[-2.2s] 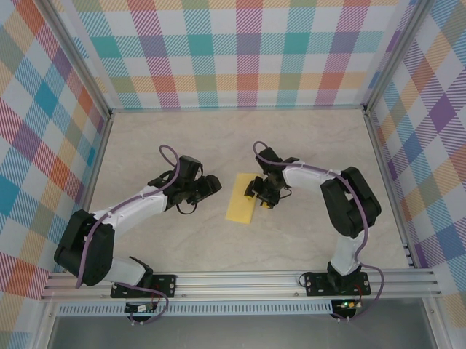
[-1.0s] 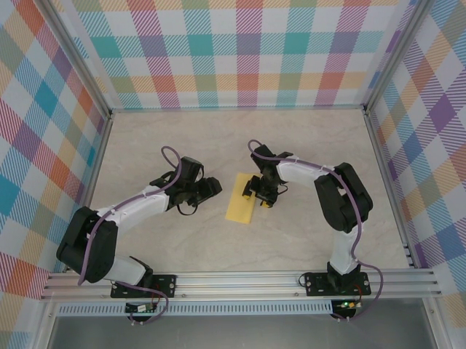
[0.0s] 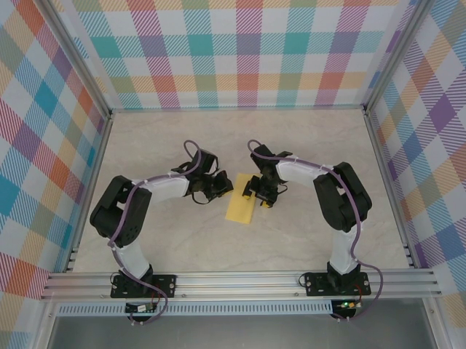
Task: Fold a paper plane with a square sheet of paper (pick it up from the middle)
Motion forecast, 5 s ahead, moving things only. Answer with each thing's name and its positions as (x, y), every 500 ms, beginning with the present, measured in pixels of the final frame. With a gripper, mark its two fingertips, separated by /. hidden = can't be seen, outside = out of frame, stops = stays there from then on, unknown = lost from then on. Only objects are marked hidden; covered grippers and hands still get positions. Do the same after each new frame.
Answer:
robot's right gripper: (247, 199)/(261, 205) (247, 199)/(261, 205) (247, 199)/(261, 205) (246, 190)/(260, 197) (247, 197)/(247, 197) (250, 202)/(250, 202) (251, 206)/(251, 206) (249, 203)/(249, 203) (252, 211)/(252, 211) (247, 212)/(247, 212) (249, 216)/(249, 216)

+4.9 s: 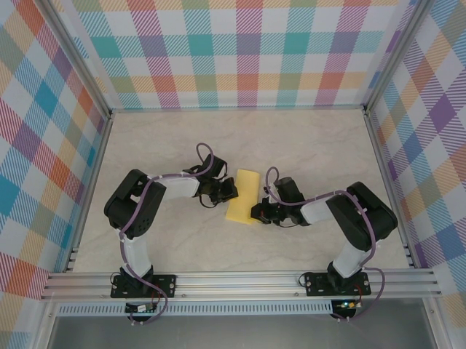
robot's right gripper: (249, 216)/(249, 216) (247, 217)/(247, 217) (248, 219)/(248, 219) (247, 221)/(248, 222) (252, 195)/(253, 195) (253, 200)/(254, 201) (251, 193)/(252, 194) (253, 194)/(253, 194) (254, 182)/(254, 182) (255, 187)/(256, 188) (257, 177)/(257, 177)

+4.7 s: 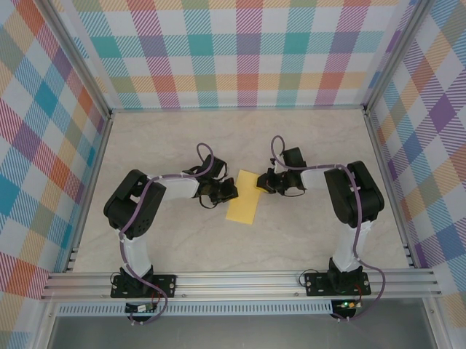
robot's left gripper: (237, 197)/(237, 197) (237, 197)/(237, 197) (237, 197)/(237, 197) (237, 197)/(237, 197) (237, 197)/(237, 197) (236, 197)/(236, 197) (237, 198)/(237, 198) (235, 203)/(236, 203) (222, 203)/(230, 199) stops
robot's right gripper: (256, 186)/(256, 186) (257, 180)/(258, 180) (258, 179)/(259, 179) (259, 178)/(259, 178) (258, 175)/(258, 175) (259, 178)/(259, 178) (258, 177)/(260, 178) (262, 179)/(267, 183) (256, 199)/(261, 203) (251, 203)/(257, 206) (251, 205)/(257, 209)

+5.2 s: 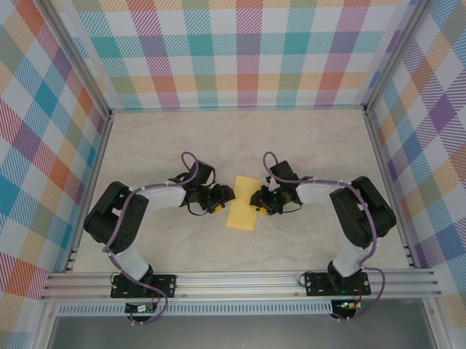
robot's left gripper: (224, 205)/(233, 199) (227, 203)/(236, 197) (229, 204)/(237, 199) (231, 205)/(238, 200) (232, 204)/(239, 199) (232, 200)/(239, 194) (222, 213)/(231, 207) (225, 218)/(234, 212) (225, 220)/(234, 214) (228, 220)/(235, 215) (231, 215)/(238, 211)

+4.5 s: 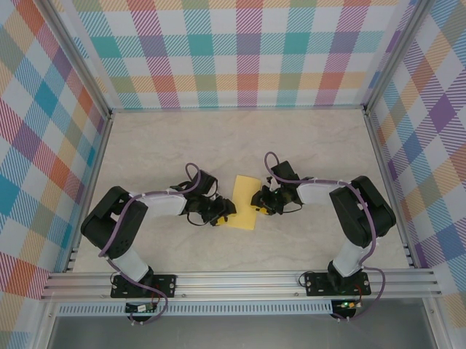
robot's left gripper: (228, 220)/(235, 215) (231, 215)/(238, 210) (234, 207)/(239, 203) (237, 204)/(240, 201) (239, 203)/(240, 201) (238, 203)/(240, 201) (238, 203)/(240, 201) (230, 207)/(238, 199) (217, 211)/(222, 207) (233, 216)/(236, 215) (228, 218)/(229, 218)
robot's right gripper: (251, 206)/(256, 210) (251, 206)/(256, 210) (251, 204)/(258, 209) (251, 203)/(263, 207) (226, 222)/(241, 216) (230, 220)/(242, 215) (235, 218)/(242, 215) (241, 216)/(241, 216) (250, 212)/(250, 212) stops

